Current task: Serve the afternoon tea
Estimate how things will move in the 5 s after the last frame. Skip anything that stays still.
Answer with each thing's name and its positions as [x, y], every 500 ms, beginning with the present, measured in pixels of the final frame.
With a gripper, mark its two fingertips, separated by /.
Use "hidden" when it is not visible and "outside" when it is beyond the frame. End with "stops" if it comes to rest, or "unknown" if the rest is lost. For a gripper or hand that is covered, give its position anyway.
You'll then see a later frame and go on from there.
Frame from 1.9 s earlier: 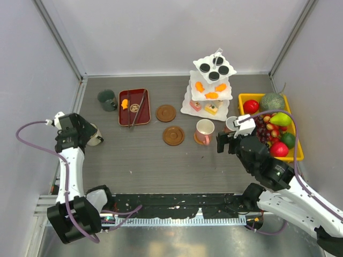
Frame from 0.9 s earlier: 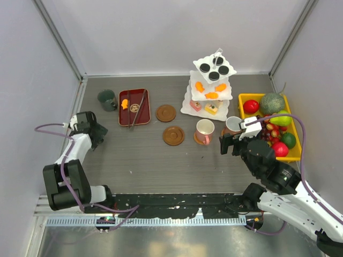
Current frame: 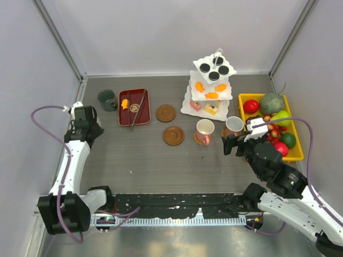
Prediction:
cream mug: [93, 123] [135, 108] [158, 102] [165, 104] [165, 108] stops
robot's left gripper: [95, 132]/[98, 130] [133, 111]/[136, 112] [154, 110]/[156, 111] [157, 110]/[159, 112] [157, 114]/[159, 115] [157, 114]/[160, 116] [155, 111]/[164, 117] [144, 97]/[159, 104] [107, 101]/[126, 96] [107, 109]/[120, 103] [108, 108]/[117, 103]
robot's right gripper: [222, 137]/[243, 132] [229, 139]/[250, 133] [238, 138]/[259, 134] [238, 137]/[259, 133] stops

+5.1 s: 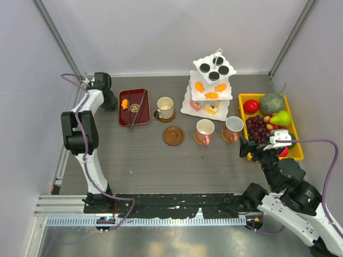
dark green mug: [107, 100] [103, 103] [108, 102] [137, 108] [161, 124] [170, 130] [172, 130] stops
robot's left gripper: [109, 108]/[114, 104] [107, 111]/[109, 109] [105, 110]/[107, 109] [138, 122]/[141, 122] [156, 136]/[158, 136] [165, 139]/[167, 140] [168, 139]/[170, 140] [167, 137]/[171, 139] [158, 129]/[174, 136] [109, 115]/[130, 115] [74, 140]/[95, 133]
robot's right gripper: [240, 136]/[262, 133] [240, 136]/[262, 133] [241, 137]/[263, 134] [243, 138]/[264, 135] [242, 138]/[264, 135] [243, 138]/[264, 135] [242, 138]/[264, 135] [242, 138]/[264, 135] [243, 138]/[264, 135] [249, 137]/[271, 137] [255, 137]/[277, 139]

